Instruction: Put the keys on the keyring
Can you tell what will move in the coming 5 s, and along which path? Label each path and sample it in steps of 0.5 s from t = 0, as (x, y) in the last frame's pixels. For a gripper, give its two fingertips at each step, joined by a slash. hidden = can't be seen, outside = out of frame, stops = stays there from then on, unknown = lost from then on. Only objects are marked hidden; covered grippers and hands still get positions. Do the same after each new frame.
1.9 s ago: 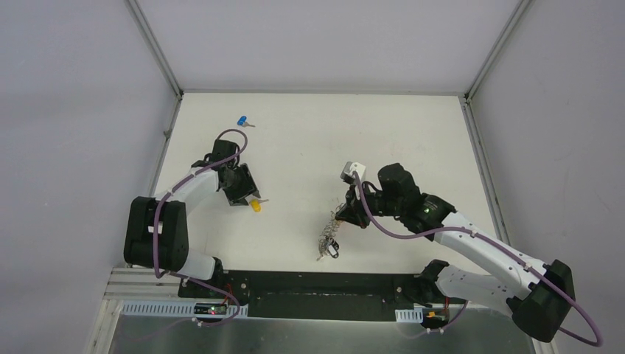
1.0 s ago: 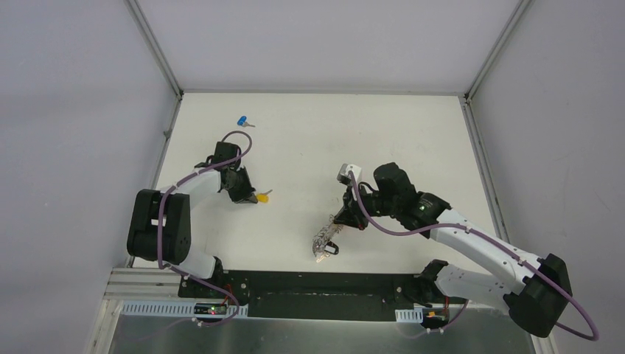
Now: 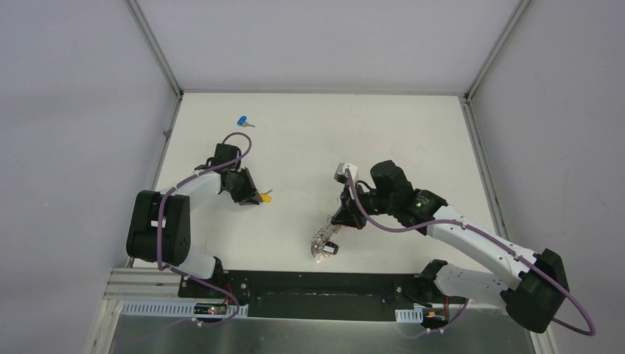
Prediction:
yellow-tagged key: (266, 198) (267, 198) (267, 198) (262, 195) (285, 197) (302, 214) (311, 226) (314, 224) (318, 222) (319, 223) (319, 227)
robot's left gripper: (259, 200)/(262, 199) (256, 199)/(261, 196) (259, 197)/(261, 196) (259, 192)/(259, 192) (281, 188)/(282, 188) (301, 206)/(301, 206) (313, 226)/(313, 226) (318, 215)/(318, 215) stops

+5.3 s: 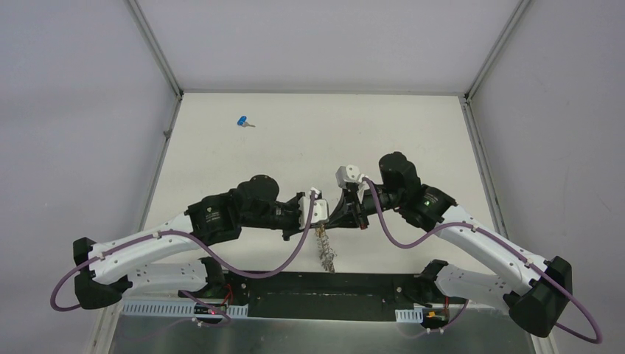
robot's left gripper: (323, 225)/(323, 225) (321, 226)/(321, 227) (320, 229)/(320, 230) (321, 228)/(321, 228) (314, 208)/(319, 239) (314, 210)/(321, 224) (314, 205)/(320, 212) (318, 218)/(322, 223) (322, 217)/(322, 218) stops

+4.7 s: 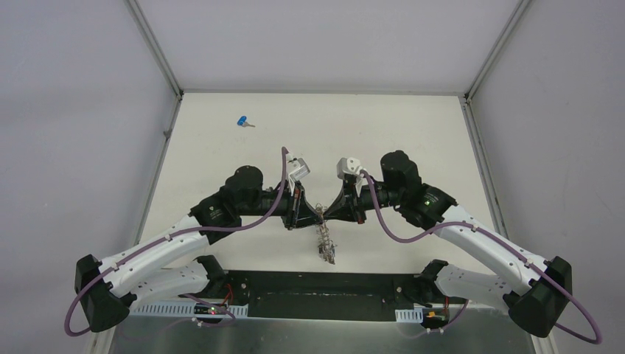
yellow-tagged key: (322, 223) (313, 220) (296, 218) (283, 217) (291, 217) (282, 217) (292, 215) stops
large metal keyring with keys: (324, 233) (316, 231) (304, 229) (293, 229) stops
robot's left gripper: (323, 218)/(324, 218) (317, 215)/(317, 216) (303, 214)/(303, 215) (293, 214)/(294, 214) stops
robot's right gripper: (323, 216)/(323, 216) (322, 219)/(322, 208) (321, 219)/(320, 208) (303, 217)/(302, 207) (302, 214)/(302, 204) (302, 213)/(302, 206) (293, 212)/(293, 207) stops

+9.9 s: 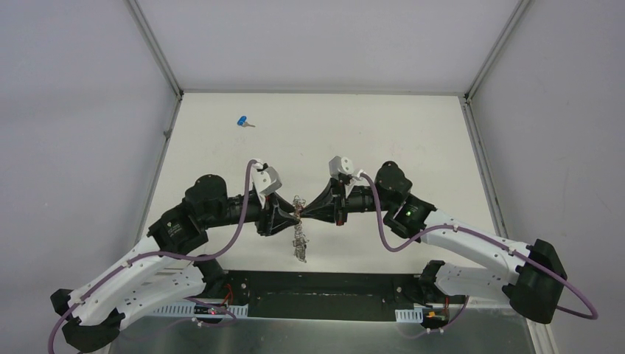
yellow-tagged key: (298, 215) (298, 214) (301, 210) (307, 198) (309, 197) (309, 198) (311, 201) (301, 206) (289, 211) (285, 213) (285, 214)
large metal keyring with keys: (299, 228) (301, 227) (302, 226) (311, 210) (311, 208) (311, 208) (313, 212) (307, 216) (299, 222) (292, 225) (290, 224)
robot's left gripper: (296, 209)/(300, 219) (298, 207)/(302, 220) (295, 196)/(301, 209) (295, 176)/(299, 186) (303, 183)/(304, 191) (311, 189)/(311, 194) (313, 193)/(313, 193) (304, 193)/(304, 193) (297, 203)/(297, 203) (291, 207)/(291, 207) (291, 207)/(292, 207)
robot's right gripper: (299, 213)/(299, 213) (300, 213)/(300, 213) (300, 213)/(300, 213) (310, 196)/(310, 196) (312, 195)/(312, 195) (312, 196)/(312, 196) (312, 196)/(312, 196) (314, 199)/(314, 184) (303, 204)/(302, 196) (294, 207)/(293, 198) (289, 206)/(289, 204)

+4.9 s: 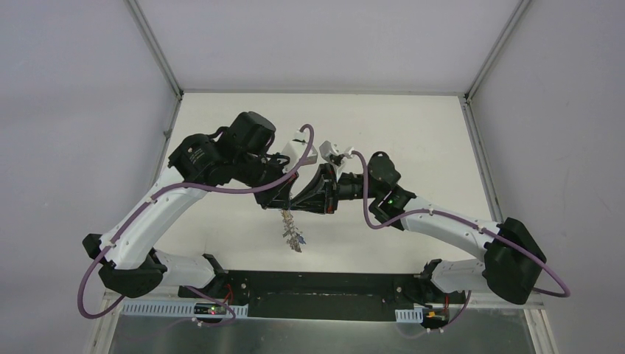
yellow-tagged key: (285, 214) (282, 215) (285, 213) (291, 210) (319, 218) (341, 222) (341, 222) (341, 222) (338, 219) (335, 220) (324, 229)
large metal keyring with keys: (290, 224) (291, 226) (292, 225) (294, 223) (306, 232) (315, 238) (315, 238) (315, 239) (316, 238) (315, 238) (306, 244)
robot's left gripper: (291, 206)/(292, 207) (290, 207)/(291, 208) (284, 197)/(291, 211) (282, 200)/(288, 215) (303, 207)/(304, 208) (297, 200)/(307, 213) (297, 219)/(316, 223) (312, 219)/(329, 220) (313, 214)/(328, 217) (307, 213)/(322, 216) (303, 212)/(319, 216)
robot's right gripper: (289, 205)/(289, 203) (288, 206)/(288, 206) (291, 203)/(291, 203) (292, 204)/(292, 204) (295, 202)/(295, 202) (315, 206)/(322, 192) (343, 206)/(361, 202) (340, 222)/(349, 224) (331, 212)/(339, 216) (335, 213)/(335, 213) (319, 225)/(323, 225)

